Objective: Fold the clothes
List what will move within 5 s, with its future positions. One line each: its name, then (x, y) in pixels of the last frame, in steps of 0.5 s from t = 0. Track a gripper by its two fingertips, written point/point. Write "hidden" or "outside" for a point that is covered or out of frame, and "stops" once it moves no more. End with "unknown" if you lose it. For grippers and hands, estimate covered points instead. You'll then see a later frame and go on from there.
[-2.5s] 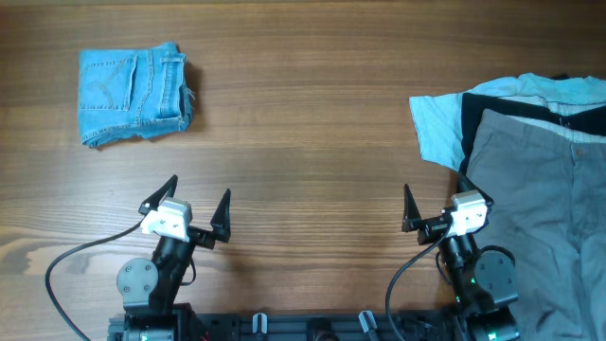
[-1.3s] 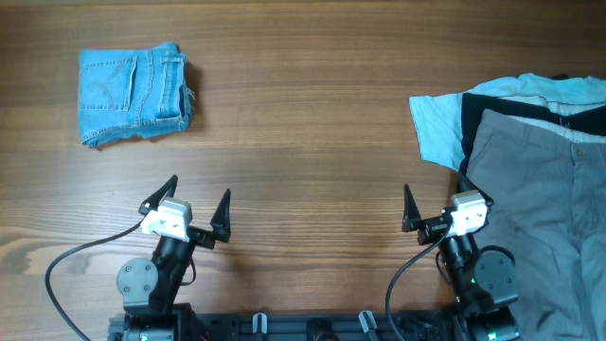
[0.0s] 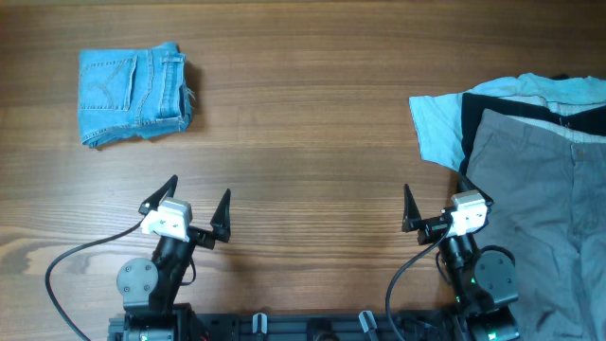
grey shorts: (540, 229) (540, 229) (540, 229) (540, 229) (540, 229) (540, 229) (540, 229) (540, 229) (546, 229) (536, 224) (446, 205)
robot's left gripper: (178, 177)/(227, 190) (178, 177)/(227, 190) (182, 174)/(230, 191) (170, 160)/(224, 181) (176, 140)/(224, 148) (173, 128)/(223, 138) (174, 128)/(223, 137) (179, 132)/(226, 138) (179, 132)/(226, 138) (182, 133)/(229, 141) (164, 114)/(219, 133)
robot's right gripper: (406, 186)/(457, 174) (406, 186)/(458, 174) (400, 188)/(450, 172) (404, 191)/(454, 170) (360, 152)/(400, 149) (465, 105)/(504, 125) (477, 131)/(493, 139) (480, 135)/(486, 139) (541, 112)/(542, 112) (483, 56)/(484, 56) (252, 210)/(278, 181)

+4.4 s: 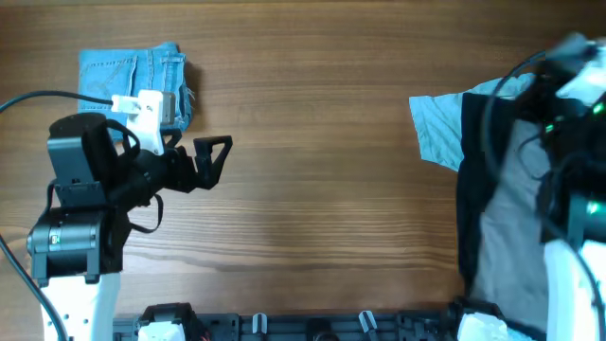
grey shorts: (554, 227) (464, 208) (428, 201) (428, 201) (428, 201) (373, 174) (282, 130) stops
folded blue denim shorts: (134, 95) (134, 95) (134, 95) (134, 95) (134, 95) (134, 95) (134, 95) (132, 95) (118, 100) (90, 113) (87, 113)
robot's left gripper: (183, 132)/(229, 140) (168, 121)/(221, 138) (223, 90)/(266, 105) (319, 107)/(351, 125) (357, 128)/(375, 143) (360, 133)/(360, 133) (183, 47)/(214, 44) (138, 62)/(143, 61) (138, 113)/(138, 113) (42, 113)/(61, 95) (119, 141)/(153, 121)
robot's right gripper: (538, 58)/(539, 58) (253, 211)/(274, 185) (367, 148)/(406, 143) (393, 145)/(450, 151) (395, 144)/(452, 151) (395, 145)/(452, 151) (395, 143)/(452, 150) (380, 149)/(436, 159) (379, 150)/(435, 160) (368, 129)/(423, 139) (396, 136)/(436, 152)

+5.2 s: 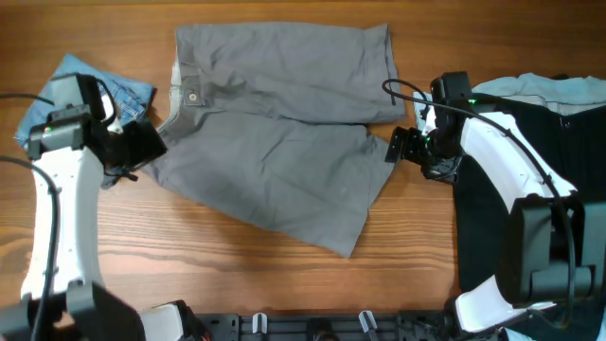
grey shorts: (279, 130) (279, 130) (279, 130) (282, 133) (291, 144) (291, 144) (294, 144) (295, 143) (295, 146) (282, 158) (284, 151)
robot's left gripper: (125, 167)/(161, 146) (146, 174)/(148, 172) (147, 177)/(147, 177) (149, 186)/(149, 186) (125, 204)/(139, 190) (154, 217)/(171, 200) (169, 208)/(169, 208) (165, 205)/(165, 205) (114, 192)/(114, 192) (118, 140)/(118, 140) (116, 124)/(136, 105)
robot's right gripper: (386, 159)/(426, 175) (364, 188)/(406, 198) (345, 235)/(370, 238) (374, 241)/(375, 241) (385, 206)/(426, 219) (371, 244)/(413, 258) (374, 266)/(390, 273) (387, 256)/(388, 257) (432, 162)/(433, 162) (394, 105)/(395, 105) (378, 68)/(412, 80)

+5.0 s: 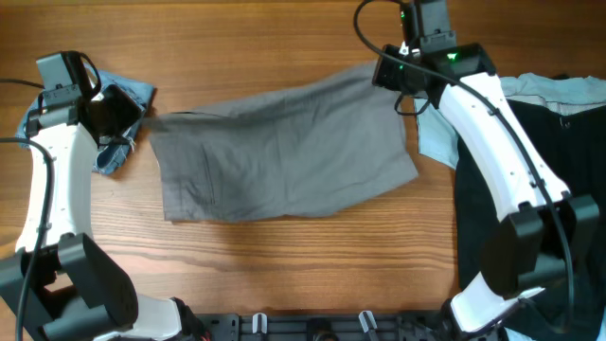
grey shorts: (284, 152) (291, 152) (310, 157) (312, 158) (312, 158) (312, 158) (308, 157) (308, 158) (323, 160) (311, 162) (309, 162)
robot's left gripper: (121, 121)/(134, 109) (141, 186)/(169, 163) (177, 181)/(177, 181) (177, 142)/(200, 132) (192, 113)/(216, 110) (195, 112)/(210, 110) (201, 102)/(201, 102) (202, 108)/(202, 108) (190, 136)/(190, 136) (179, 144)/(179, 144) (179, 170)/(215, 155)
robot's right gripper: (378, 69)/(402, 77) (397, 156)/(439, 168) (411, 182)/(435, 190) (394, 149)/(421, 154) (392, 115)/(431, 126) (394, 107)/(434, 118) (393, 101)/(427, 110) (398, 101)/(407, 102) (440, 100)/(440, 100) (404, 76)/(411, 77) (398, 154)/(418, 160)

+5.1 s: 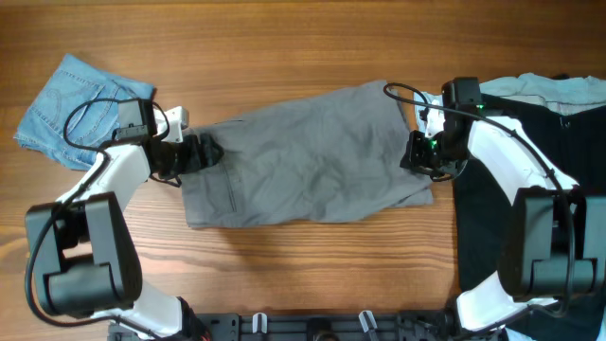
grey shorts: (310, 162) (253, 142) (265, 149) (281, 156) (280, 153) (265, 137) (222, 92) (154, 72) (110, 99) (98, 111) (98, 111)
robot's left gripper: (192, 163)/(222, 153) (180, 125)/(180, 124) (289, 117)/(298, 116) (220, 110)/(253, 102) (222, 190)/(252, 174) (243, 222)/(270, 193) (248, 171)/(249, 170) (122, 60)/(123, 60) (35, 161)/(52, 120) (158, 119)/(183, 119) (161, 138)/(218, 144)
robot's right gripper: (402, 164)/(412, 167) (409, 159)/(418, 161) (408, 154)/(416, 156) (355, 148)/(362, 147) (309, 184)/(315, 185) (307, 181)/(313, 183) (307, 178)/(312, 179) (319, 151)/(326, 153) (321, 156)/(328, 158) (404, 138)/(455, 131) (419, 142)/(470, 141)

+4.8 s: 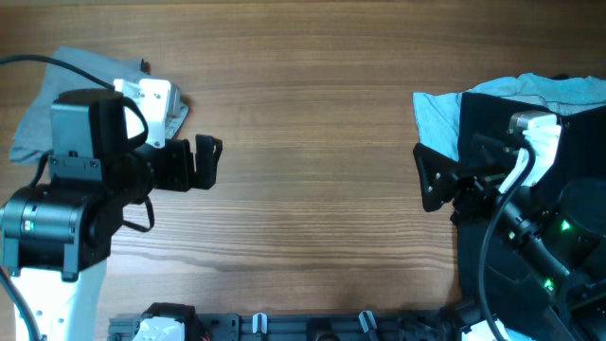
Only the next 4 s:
robot's left gripper: (162, 139)/(220, 145) (160, 138)/(218, 144) (160, 138)/(218, 144) (160, 138)/(218, 144) (154, 123)/(215, 132) (167, 167)/(222, 180) (185, 177)/(233, 190) stops
robot's right gripper: (417, 146)/(472, 137) (437, 128)/(493, 130) (433, 184)/(481, 184) (417, 191)/(460, 193) stops

